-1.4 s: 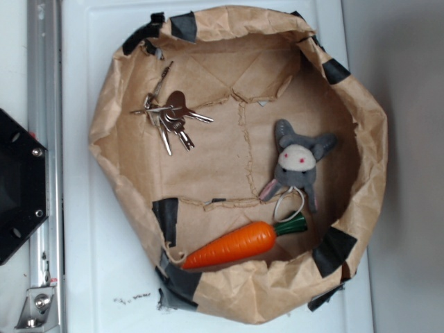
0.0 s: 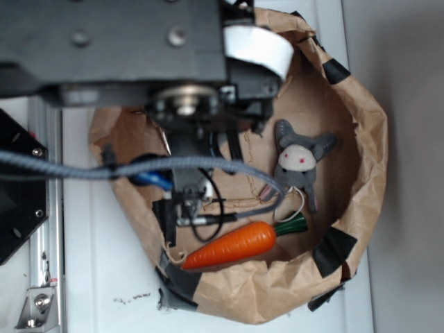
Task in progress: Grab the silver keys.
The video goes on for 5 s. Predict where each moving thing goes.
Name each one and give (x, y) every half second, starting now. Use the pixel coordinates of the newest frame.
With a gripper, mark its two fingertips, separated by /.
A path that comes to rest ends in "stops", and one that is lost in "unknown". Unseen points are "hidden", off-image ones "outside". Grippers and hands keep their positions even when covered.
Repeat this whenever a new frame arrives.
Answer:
robot's right gripper: (189, 102)/(195, 181) (189, 90)/(192, 163) (189, 90)/(193, 163) (189, 89)/(193, 162) (185, 94)/(187, 163) (185, 108)/(180, 173) (177, 99)/(171, 163) (175, 94)/(168, 157) (174, 101)/(172, 151) (172, 117)/(172, 136) (175, 120)/(176, 136)

